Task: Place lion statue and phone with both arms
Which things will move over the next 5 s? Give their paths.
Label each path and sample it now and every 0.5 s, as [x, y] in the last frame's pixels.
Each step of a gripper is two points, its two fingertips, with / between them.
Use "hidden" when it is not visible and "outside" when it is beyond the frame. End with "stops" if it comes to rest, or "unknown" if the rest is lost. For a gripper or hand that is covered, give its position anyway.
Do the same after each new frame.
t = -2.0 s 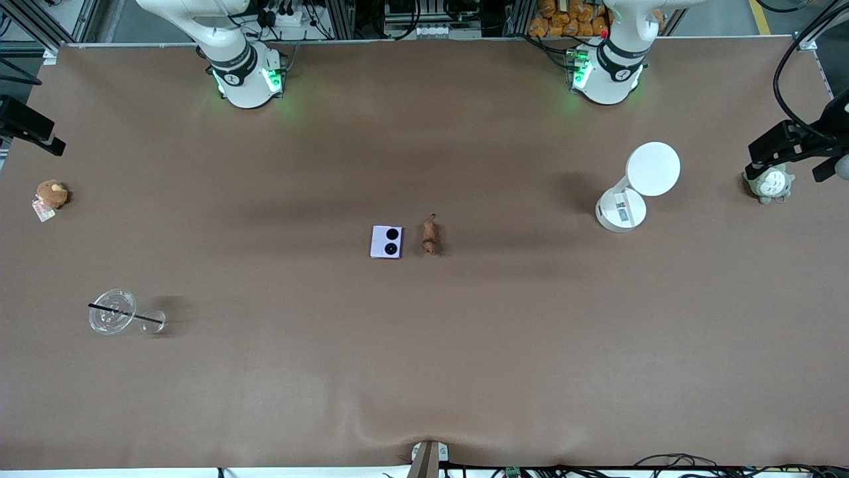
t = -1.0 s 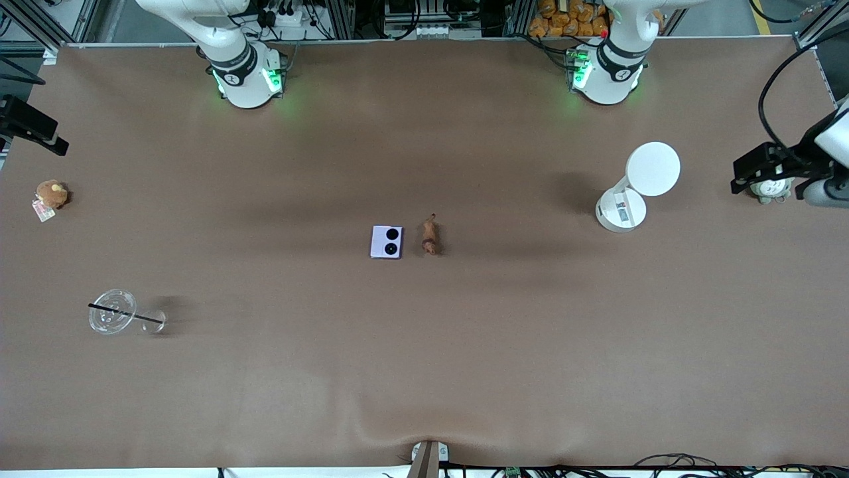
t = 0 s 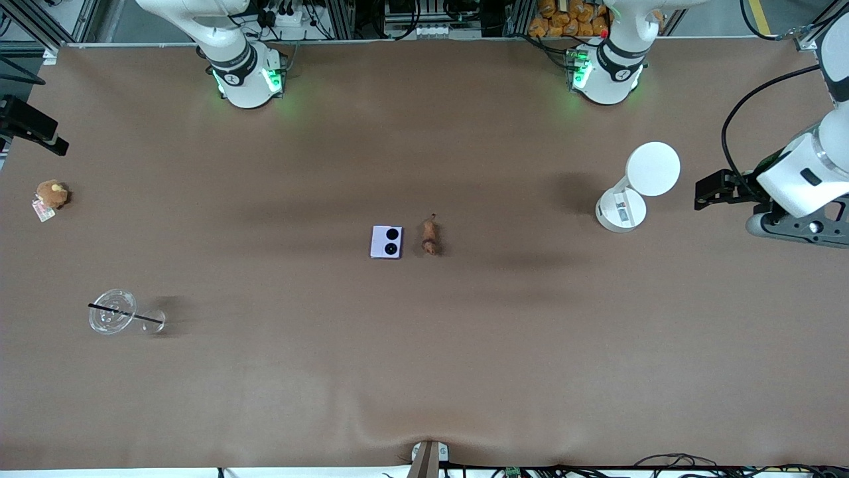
robot's left gripper: [699, 207]/[754, 214] [626, 208]/[678, 214] [516, 221]/[563, 220] [452, 231]/[494, 229] [422, 235]/[459, 231] [407, 232]/[441, 229] [421, 238]/[443, 236] [426, 239]/[439, 239] [447, 234]/[460, 234] [492, 221]/[505, 221] [533, 219]/[547, 219]
robot's right gripper: [7, 148]/[65, 151] [6, 148]/[65, 151] [5, 149]/[63, 152] [10, 150]/[68, 151] [95, 164]/[150, 161] [149, 169]/[196, 171] [166, 182]/[211, 178] [189, 202]/[232, 197] [239, 228]/[279, 221] [313, 251]/[351, 248] [348, 250]/[383, 252]

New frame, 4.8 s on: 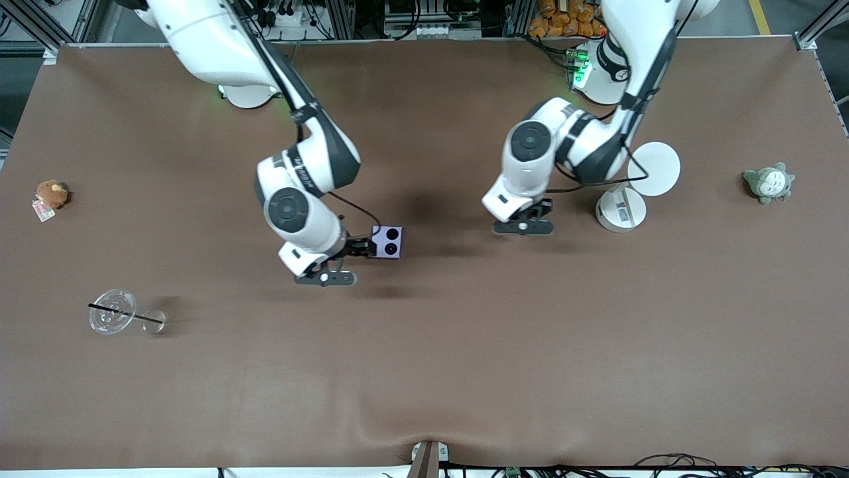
lavender flip phone: [386, 242] [386, 242] [386, 242] [386, 242] [386, 242] [378, 250] [351, 275] [282, 302] [221, 311] [211, 308] [211, 310]
robot's left gripper: [511, 220]/[525, 220] [555, 218]/[568, 219] [565, 215]/[578, 217] [574, 219]/[587, 220] [571, 218]/[585, 220] [567, 217]/[604, 221] [583, 231]/[629, 231] [678, 218]/[731, 210] [721, 183]/[779, 172] [713, 145]/[770, 136] [761, 152]/[822, 152]
robot's right gripper: [332, 254]/[368, 254] [358, 246]/[392, 248] [363, 244]/[397, 247] [368, 243]/[401, 246] [368, 243]/[401, 246] [372, 243]/[400, 246] [346, 264]/[375, 268] [244, 309]/[276, 313] [194, 314]/[226, 319] stops

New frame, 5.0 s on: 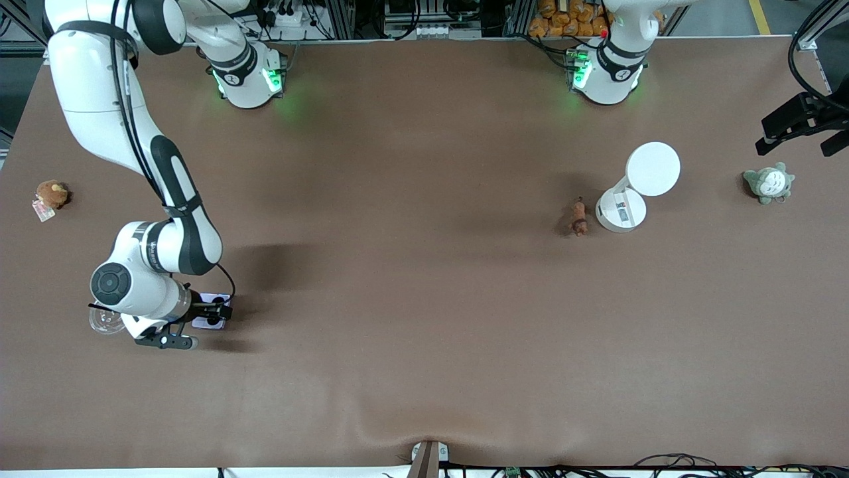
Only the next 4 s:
robot's left gripper: [761, 152]/[822, 152] [761, 152]/[822, 152] [775, 152]/[835, 150] [762, 165]/[823, 164] [768, 165]/[829, 163] [768, 169]/[828, 166] [769, 172]/[828, 168] [768, 173]/[826, 167] [762, 175]/[819, 170]
robot's right gripper: [198, 313]/[226, 316] [191, 322]/[220, 324] [183, 327]/[217, 329] [182, 330]/[217, 333] [163, 320]/[200, 322] [89, 257]/[136, 258] [72, 199]/[123, 198] [45, 158]/[101, 158] [40, 152]/[95, 153]

